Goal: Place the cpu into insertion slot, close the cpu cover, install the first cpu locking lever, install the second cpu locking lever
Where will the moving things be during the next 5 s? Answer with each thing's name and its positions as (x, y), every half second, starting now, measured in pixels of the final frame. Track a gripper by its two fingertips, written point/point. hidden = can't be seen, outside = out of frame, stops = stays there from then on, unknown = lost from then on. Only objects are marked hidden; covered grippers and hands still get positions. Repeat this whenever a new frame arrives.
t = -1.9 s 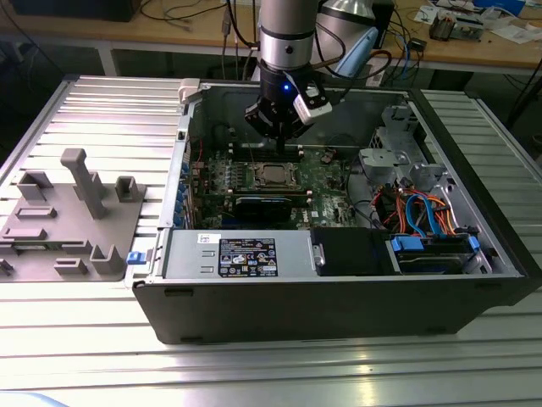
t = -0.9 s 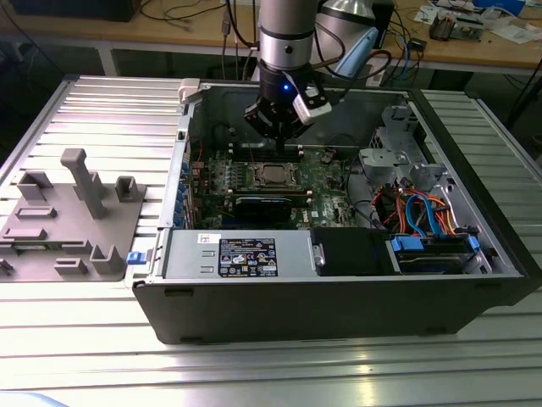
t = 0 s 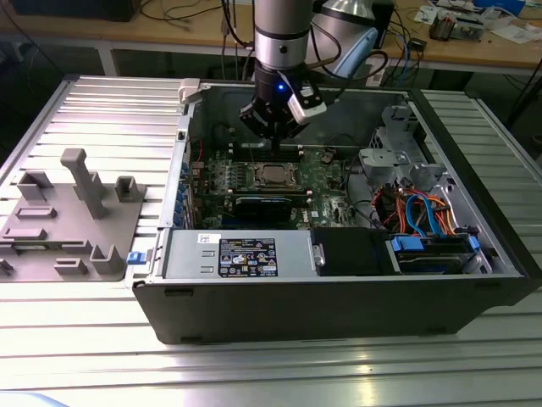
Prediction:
gripper: (275, 152)/(274, 152) (273, 152)/(273, 152) (267, 152)/(267, 152) (259, 152)/(259, 152) (255, 152)/(255, 152) (255, 152)/(254, 152) (254, 152)/(253, 152) (252, 152)/(252, 152) (249, 152)/(249, 152) (246, 152)/(245, 152) (243, 152)/(242, 152)

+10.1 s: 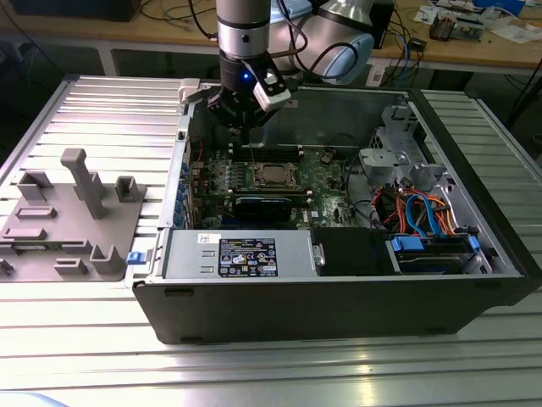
silver cpu locking lever: (252, 152) (253, 151) (254, 151) (254, 151) (258, 152) (269, 155) stops
gripper: (245, 142)/(245, 142) (246, 142)/(246, 142) (249, 142)/(248, 142) (249, 142)/(249, 142) (250, 142)/(249, 142) (253, 142)/(253, 142) (255, 143)/(254, 143) stops

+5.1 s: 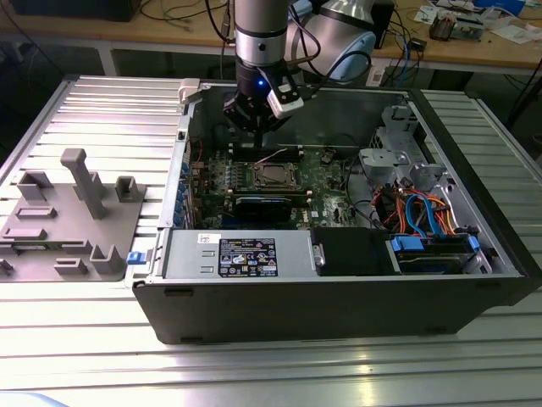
gripper: (258, 146)/(258, 146) (258, 146)/(258, 146) (258, 144)/(258, 144) (261, 146)/(260, 146) (263, 147)/(263, 147) (266, 149)/(265, 149) (268, 150)/(268, 150) (270, 150)/(270, 150) (272, 150)/(272, 150) stops

